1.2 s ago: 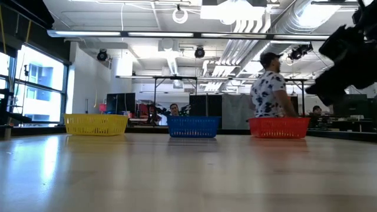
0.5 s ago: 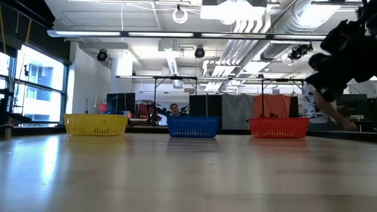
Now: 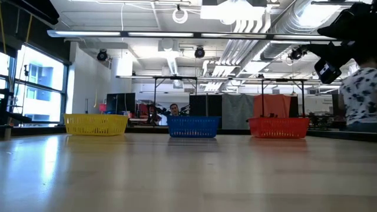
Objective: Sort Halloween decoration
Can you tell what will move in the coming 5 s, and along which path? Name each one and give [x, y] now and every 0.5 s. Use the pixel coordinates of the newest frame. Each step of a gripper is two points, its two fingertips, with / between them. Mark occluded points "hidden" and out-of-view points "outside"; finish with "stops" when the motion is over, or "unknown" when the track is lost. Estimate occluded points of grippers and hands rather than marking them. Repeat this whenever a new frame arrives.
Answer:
robot's left gripper: [58, 22]/[59, 18] [67, 6]/outside outside outside outside outside outside outside [27, 9]/outside [58, 23]/[42, 6] [59, 23]/[43, 7]

